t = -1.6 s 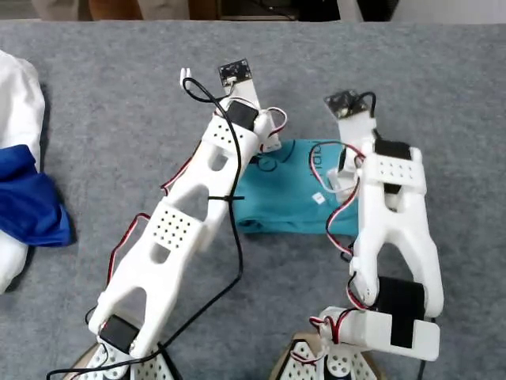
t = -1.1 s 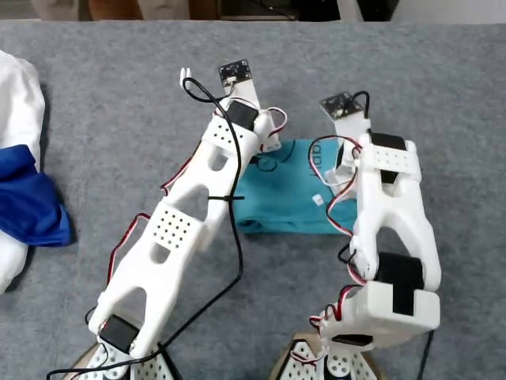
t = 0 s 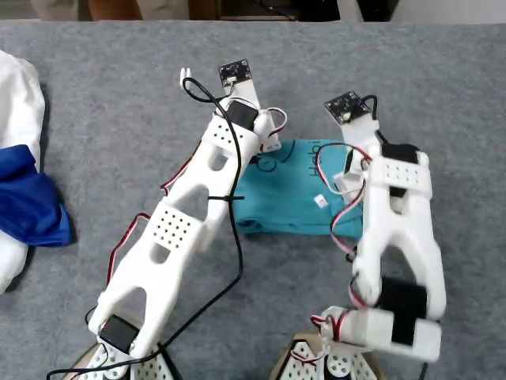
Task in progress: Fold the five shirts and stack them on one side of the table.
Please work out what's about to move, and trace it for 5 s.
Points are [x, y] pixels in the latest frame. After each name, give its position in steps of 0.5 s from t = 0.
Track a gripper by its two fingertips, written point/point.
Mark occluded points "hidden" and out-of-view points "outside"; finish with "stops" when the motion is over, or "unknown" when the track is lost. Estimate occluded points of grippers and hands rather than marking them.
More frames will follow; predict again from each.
left gripper: [253, 157]/[245, 159] [252, 156]/[244, 159] [251, 156]/[243, 158] [250, 156]/[242, 158] [250, 156]/[242, 158] [250, 156]/[242, 158] [244, 146]/[236, 148] [240, 159]/[232, 159] [241, 189]/[233, 188] [242, 209]/[235, 208] [245, 223]/[237, 221]
right gripper: [346, 196]/[354, 192] [344, 200]/[352, 196] [342, 203]/[350, 200] [334, 203]/[342, 199] [337, 220]/[345, 216] [345, 236]/[352, 232] [351, 195]/[359, 191] [349, 166]/[356, 162] [345, 161]/[353, 157] stops

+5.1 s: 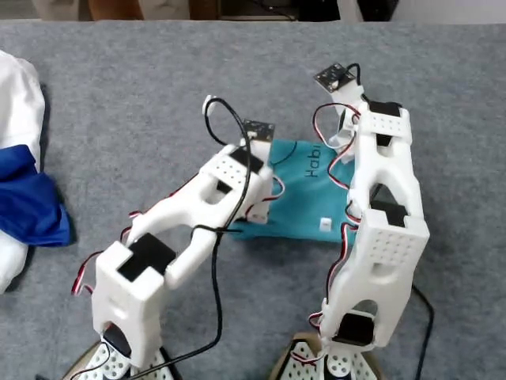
left gripper: [245, 226]/[237, 224] [240, 201]/[233, 200] [236, 176]/[228, 176] [239, 163]/[231, 163] [246, 160]/[238, 160] [253, 160]/[245, 160] [252, 160]/[244, 160] [250, 164]/[242, 164] [248, 164]/[240, 164] [232, 156]/[225, 156] [206, 143]/[198, 143]
right gripper: [343, 160]/[351, 156] [343, 170]/[351, 166] [344, 179]/[352, 175] [346, 216]/[354, 212] [345, 236]/[353, 232] [342, 239]/[350, 235] [342, 239]/[350, 235] [342, 239]/[350, 235] [349, 241]/[357, 237] [353, 240]/[361, 237] [352, 238]/[361, 237]

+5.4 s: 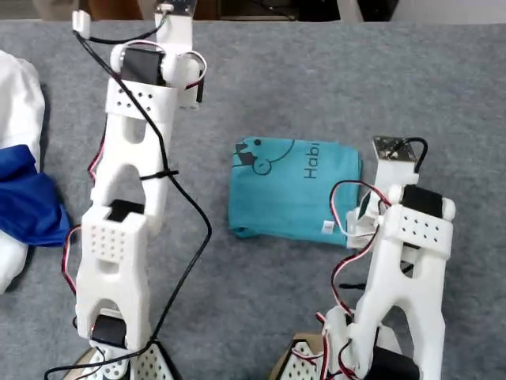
teal printed shirt: [295, 190] [295, 190] [295, 190] [294, 187] [293, 180] [304, 165] [306, 164] [307, 163] [307, 162] [307, 160] [319, 165]
left gripper: [185, 133]/[177, 132] [174, 139]/[166, 139] [163, 146]/[156, 146] [159, 148]/[151, 148] [159, 148]/[151, 148] [159, 148]/[151, 148] [159, 153]/[151, 152] [158, 158]/[150, 157] stops
right gripper: [351, 237]/[361, 237] [338, 225]/[353, 234] [326, 213]/[346, 231] [326, 202]/[340, 216] [332, 188]/[339, 193] [349, 160]/[357, 164] [342, 154]/[350, 161] [334, 147]/[343, 158] [334, 148]/[341, 156] [333, 148]/[340, 155] [343, 155]/[349, 161]

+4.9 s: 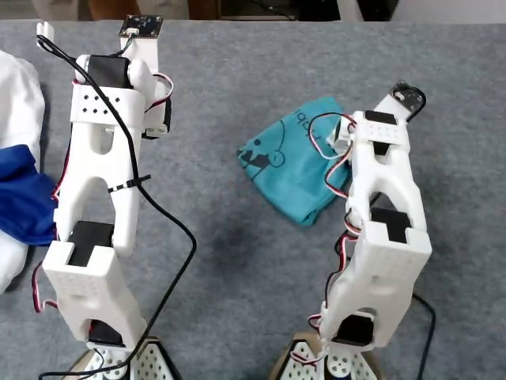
teal printed shirt: [308, 159] [363, 191] [418, 222] [473, 254] [484, 284] [486, 300] [482, 307] [473, 307] [466, 302] [459, 298] [453, 296]
right gripper: [332, 148]/[338, 154] [386, 181]/[392, 188] [441, 214]/[445, 221] [495, 247]/[498, 255] outside outside outside [500, 316]/[501, 324] [496, 308]/[498, 316] [486, 297]/[488, 305] [481, 293]/[485, 303]

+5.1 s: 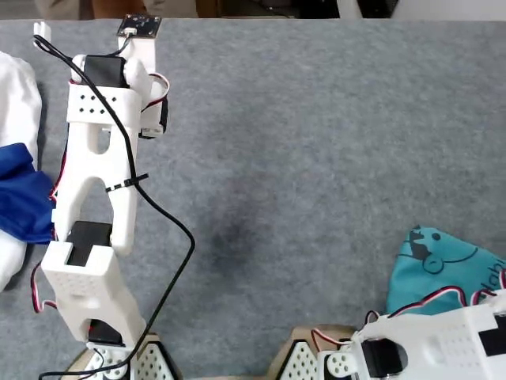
left gripper: [156, 158]/[148, 157] [162, 159]/[154, 157] [168, 160]/[160, 158] [248, 211]/[240, 207] [257, 218]/[250, 213] [246, 212]/[238, 208] [237, 209]/[230, 206] [229, 207]/[222, 203] [221, 203]/[214, 199] [221, 203]/[214, 199] [176, 186]/[169, 185]
right gripper: [480, 292]/[485, 303] [478, 289]/[485, 304] [476, 286]/[486, 305] [481, 269]/[491, 288] [443, 230]/[455, 247] [410, 202]/[424, 218] [406, 208]/[420, 225] [402, 226]/[416, 241] [391, 234]/[407, 247] [391, 222]/[407, 234] [363, 203]/[382, 210]

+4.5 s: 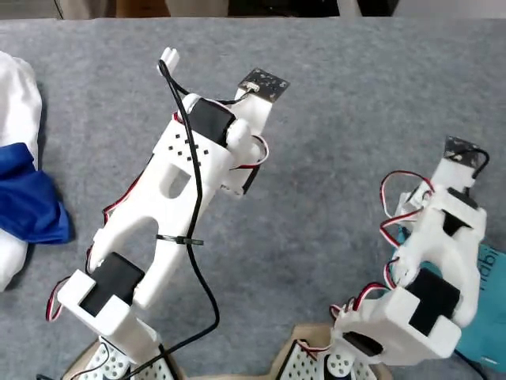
royal blue shirt: [27, 198] [27, 198] [27, 198] [27, 198] [27, 198] [29, 198] [28, 175] [57, 158] [122, 169] [152, 174] [152, 174]
left gripper: [221, 203]/[214, 199] [176, 186]/[169, 185] [131, 170]/[124, 171] [70, 165]/[60, 171] [18, 204]/[9, 220] [4, 220]/[0, 231] [25, 152]/[20, 158] [114, 102]/[106, 105] [228, 130]/[211, 128] [159, 143]/[133, 146] [26, 145]/[7, 159]
right gripper: [391, 222]/[407, 234] [363, 203]/[382, 210] [336, 184]/[357, 185] [304, 154]/[325, 149] [271, 141]/[288, 132] [259, 146]/[274, 136] [278, 141]/[293, 131] [319, 142]/[335, 135] [360, 155]/[376, 150] [335, 159]/[349, 153] [262, 167]/[273, 155]

